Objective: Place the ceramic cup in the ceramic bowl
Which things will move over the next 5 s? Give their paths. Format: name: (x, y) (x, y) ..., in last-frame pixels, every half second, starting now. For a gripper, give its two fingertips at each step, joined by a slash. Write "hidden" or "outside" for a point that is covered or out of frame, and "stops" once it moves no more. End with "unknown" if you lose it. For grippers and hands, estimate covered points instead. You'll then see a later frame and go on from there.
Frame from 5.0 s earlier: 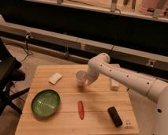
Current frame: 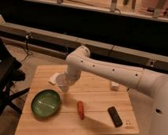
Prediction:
white ceramic cup: (62, 82) (61, 84) (59, 85) (57, 86) (55, 87) (53, 89) (51, 90) (49, 91) (47, 92) (45, 94) (44, 95)
robot gripper: (67, 89)/(63, 82) (65, 90)/(61, 83) (63, 91)/(59, 84) (61, 92)/(57, 85) (59, 93)/(55, 86) (57, 94)/(53, 87) (55, 95)/(51, 88) (54, 96)/(49, 89) (52, 97)/(47, 90) (50, 98)/(45, 91) (48, 99)/(43, 92)

